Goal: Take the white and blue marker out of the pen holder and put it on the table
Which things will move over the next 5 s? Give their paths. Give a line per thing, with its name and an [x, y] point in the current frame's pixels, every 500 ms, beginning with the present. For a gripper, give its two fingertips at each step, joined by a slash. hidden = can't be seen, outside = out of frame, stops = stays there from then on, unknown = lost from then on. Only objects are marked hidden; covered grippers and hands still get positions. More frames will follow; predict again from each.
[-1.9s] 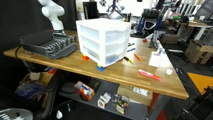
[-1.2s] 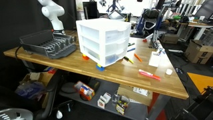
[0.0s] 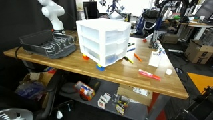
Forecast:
black robot gripper: [158, 14]/[183, 15] [166, 15]/[191, 16] [165, 21]/[190, 23] [162, 34]/[185, 37] [161, 40]/[183, 43] [160, 42]/[182, 45] [158, 45]/[178, 48] [156, 48]/[173, 51] [155, 51]/[168, 53] [157, 53]/[163, 54] [157, 51]/[162, 52]

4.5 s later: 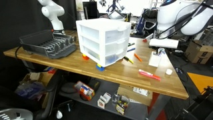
white and blue marker: [157, 55] [157, 54] [157, 54] [158, 53] [159, 53] [160, 52] [156, 49] [153, 46] [150, 47] [147, 56] [143, 60]
black robot gripper: [157, 53]/[163, 54] [157, 51]/[162, 52] [157, 49]/[162, 50] [157, 47]/[162, 48] [159, 46]/[164, 47] [161, 45]/[166, 46] [158, 42]/[162, 43] [155, 38]/[159, 39] [151, 40]/[155, 41] [148, 50]/[152, 51] [143, 56]/[148, 57]

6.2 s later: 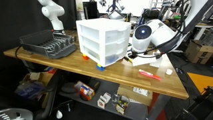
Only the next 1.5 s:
black robot gripper: [132, 60]/[137, 62] [138, 55]/[148, 58] [144, 51]/[158, 54] [148, 48]/[165, 51]

